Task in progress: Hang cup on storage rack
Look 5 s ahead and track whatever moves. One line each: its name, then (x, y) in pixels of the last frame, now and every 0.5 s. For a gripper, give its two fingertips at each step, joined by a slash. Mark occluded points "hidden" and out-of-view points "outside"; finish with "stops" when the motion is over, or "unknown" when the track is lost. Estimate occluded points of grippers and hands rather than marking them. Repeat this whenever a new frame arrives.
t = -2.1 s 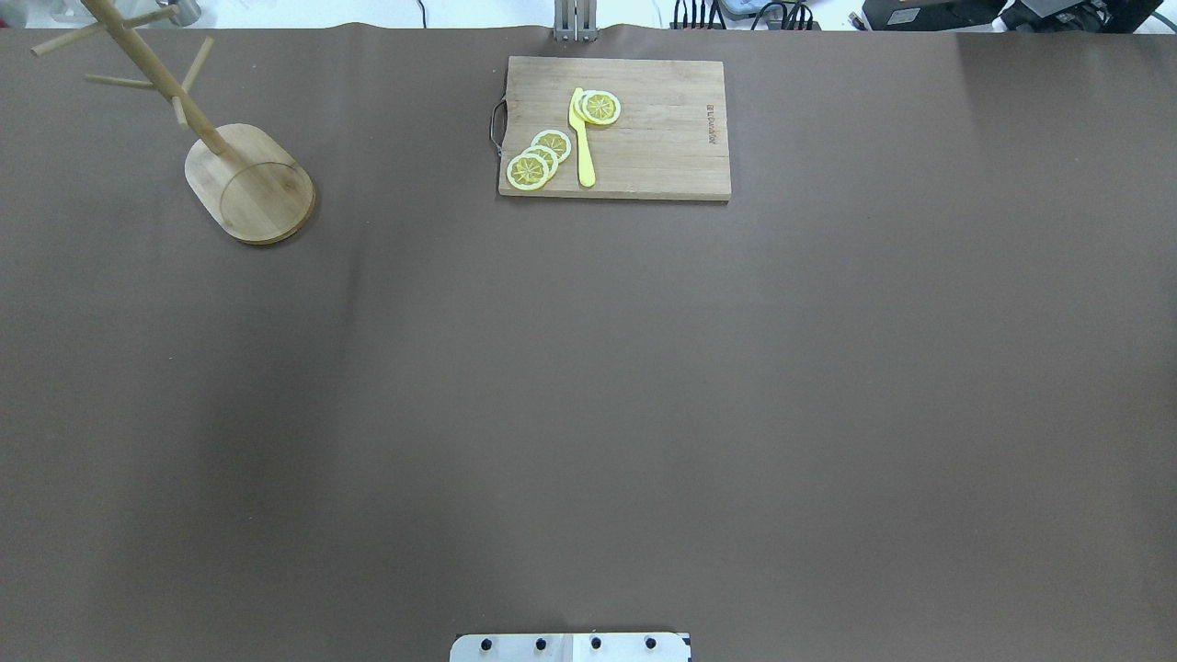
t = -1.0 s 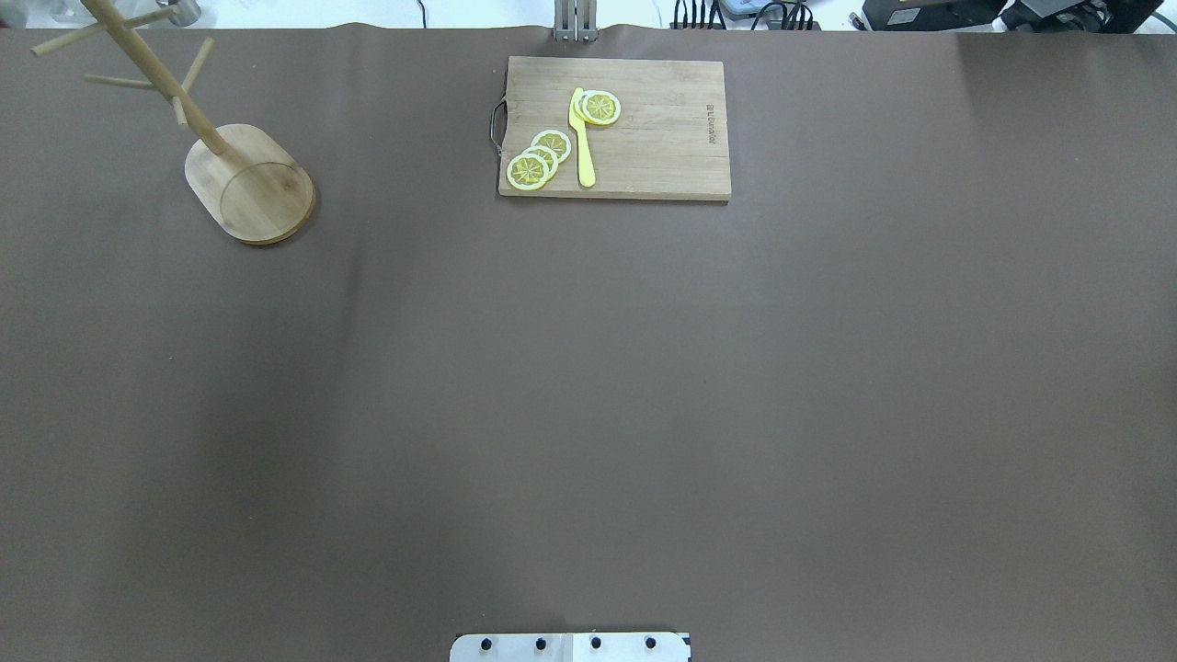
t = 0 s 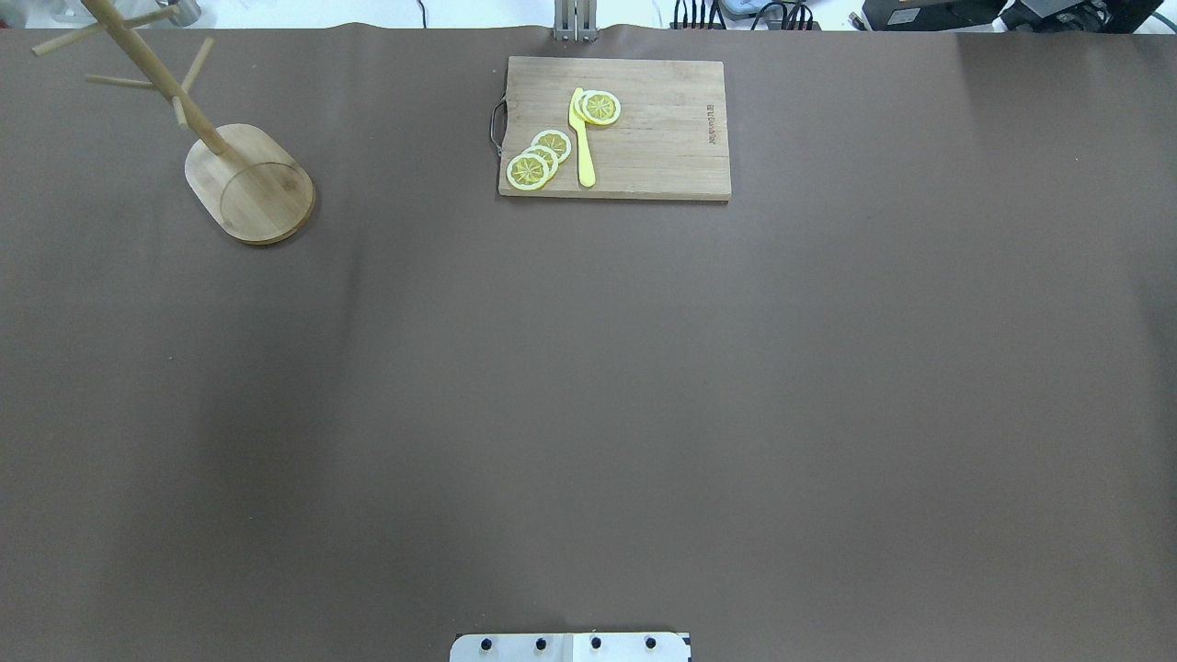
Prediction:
blue mug with yellow interior: hidden hidden (1129, 208) (1037, 218) (845, 232) (696, 288) (600, 307) (575, 310) stops
robot's right gripper: outside outside outside (1082, 218)/(1085, 220) (886, 234)/(890, 236) (728, 305)/(731, 307) (617, 324)/(618, 327) (576, 321)/(578, 324) (588, 328)/(590, 332) (595, 277)/(625, 328) (702, 214)/(757, 266)

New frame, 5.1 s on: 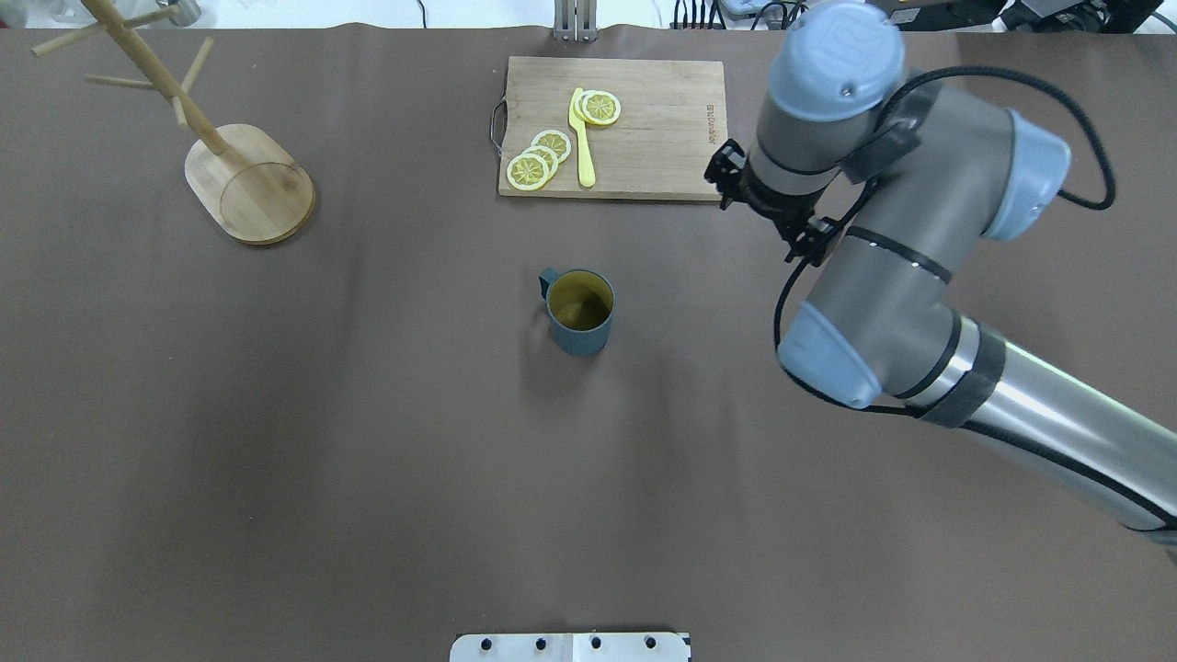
robot's left gripper: outside outside outside (46, 177)/(88, 217) (212, 213)/(258, 251) (361, 249)/(407, 286) (464, 266)/(503, 302) (493, 270)/(524, 305) (516, 264)/(540, 290) (522, 265)/(545, 291) (531, 273)/(554, 298)
robot's right gripper: (728, 206)/(787, 253) (892, 179)/(970, 206) (1080, 204)/(1166, 212) outside outside outside outside outside outside stops

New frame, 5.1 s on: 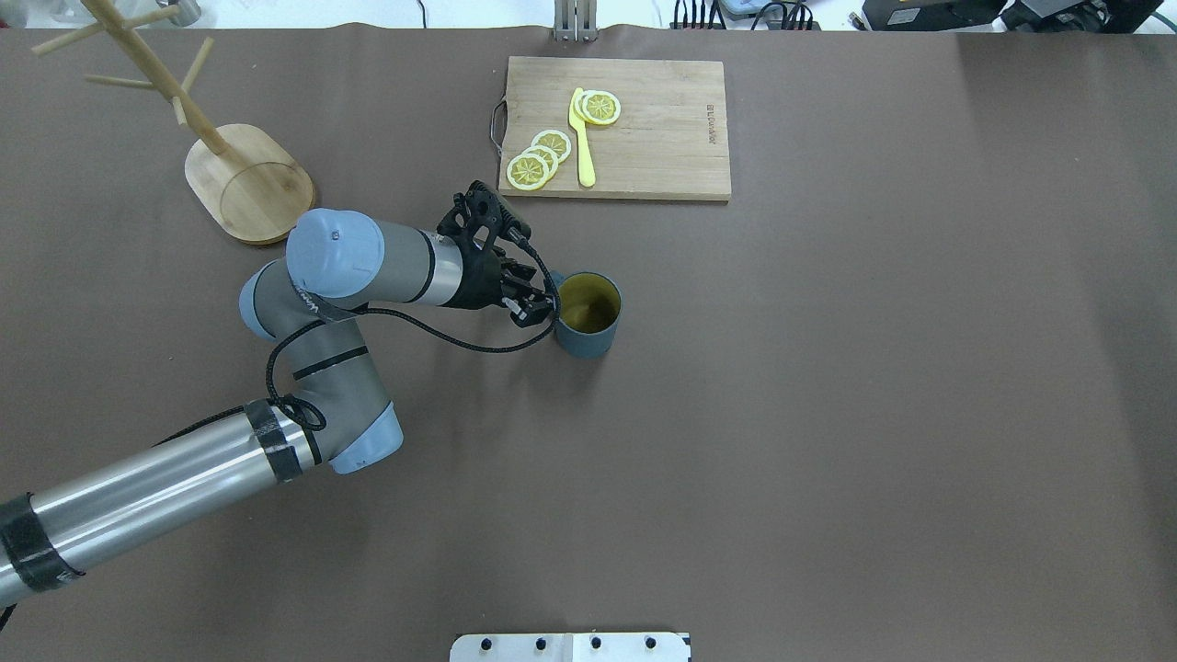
blue mug with yellow interior: (587, 314) (590, 318) (584, 318) (581, 320) (577, 303) (569, 270) (532, 219) (511, 152) (458, 95) (406, 39) (349, 3)
robot's left gripper: (533, 275)/(556, 300) (540, 283)/(559, 305) (549, 293)/(554, 298) (551, 297)/(552, 299) (543, 286)/(545, 288) (528, 271)/(531, 272) (498, 246)/(501, 245) (491, 190)/(493, 187) (456, 100)/(457, 96) (402, 35)/(401, 30) (363, 37)/(362, 33)

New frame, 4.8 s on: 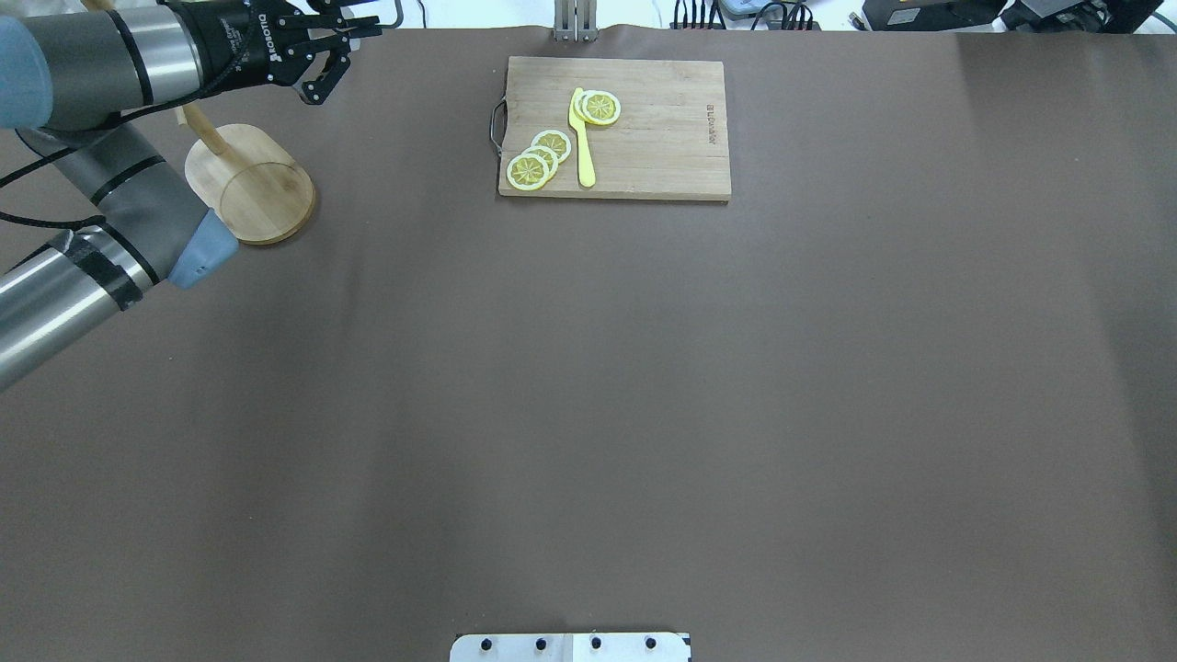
blue mug with yellow interior: (371, 2) (309, 8) (261, 22) (234, 21) (206, 21) (190, 23) (184, 25) (178, 29) (171, 34) stops
robot's left gripper: (377, 29)/(375, 25) (339, 54)/(337, 49) (297, 81)/(295, 77) (275, 89)/(273, 85) (245, 74)/(243, 70) (232, 73)/(229, 69) (227, 78)/(225, 74) (220, 83)/(218, 79) (213, 91)/(211, 87) (212, 91)/(210, 87) (217, 122)/(181, 62)

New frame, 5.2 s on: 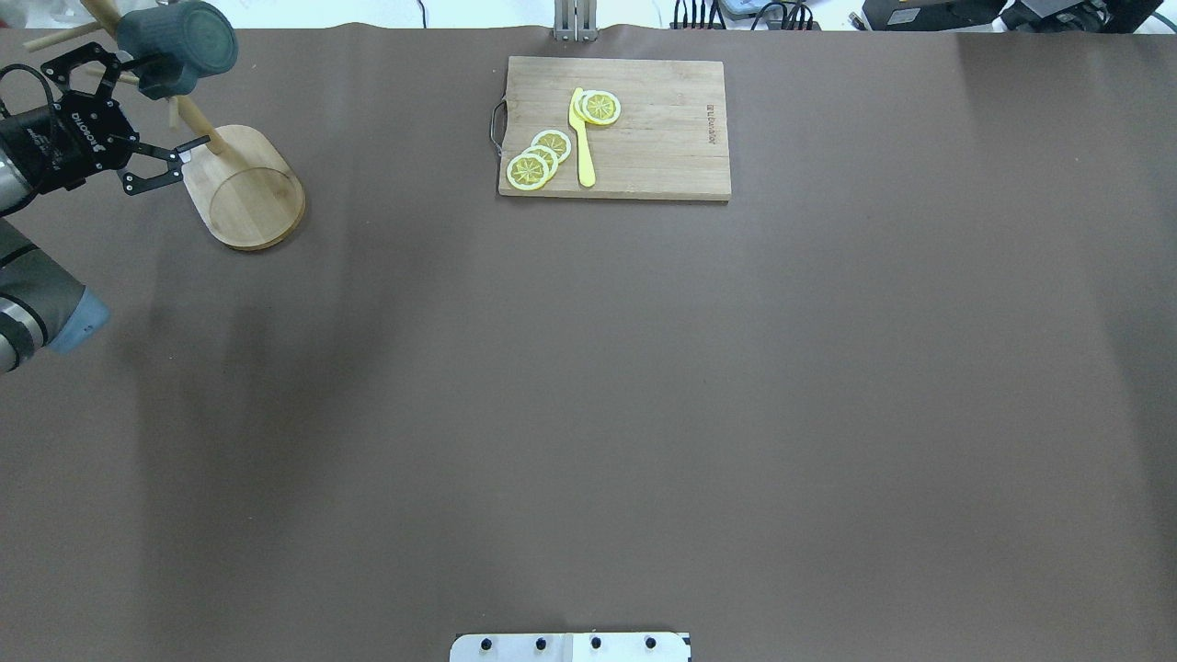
robot's left gripper: (208, 135)/(162, 60) (178, 137)/(124, 54) (138, 120)/(75, 26) (122, 141)/(85, 81) (83, 139)/(87, 135) outside/(20, 120) outside outside outside outside outside

